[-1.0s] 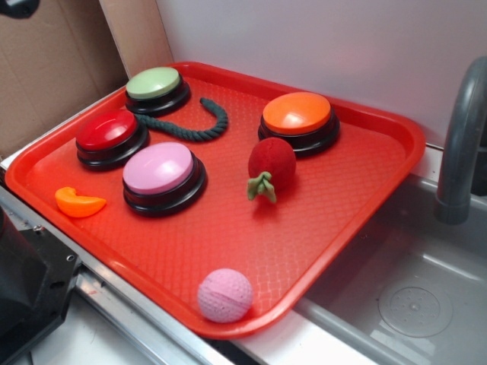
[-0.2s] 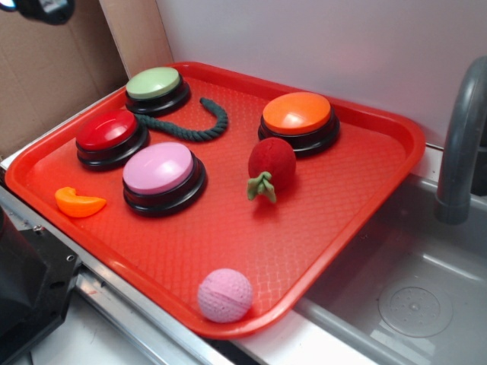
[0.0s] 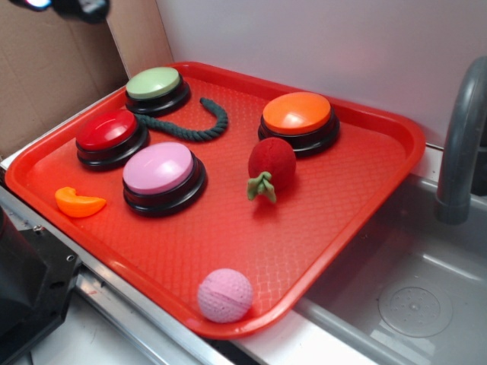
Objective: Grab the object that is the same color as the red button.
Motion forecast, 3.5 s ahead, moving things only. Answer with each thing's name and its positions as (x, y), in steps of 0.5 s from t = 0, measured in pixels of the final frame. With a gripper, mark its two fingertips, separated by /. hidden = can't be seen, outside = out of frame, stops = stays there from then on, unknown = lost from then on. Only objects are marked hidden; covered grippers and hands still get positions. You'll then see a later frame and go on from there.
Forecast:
red plush strawberry: (271, 167) (271, 167) (271, 167) (269, 167) (268, 167) (260, 154) (241, 103) (201, 45)
robot's right gripper: (53, 15)/(95, 23) (143, 41)/(205, 48) (199, 102)/(266, 97) (234, 159)/(296, 153) (248, 182)/(307, 177) (249, 180)/(291, 181) (252, 120)/(286, 123) (216, 55)/(243, 55)

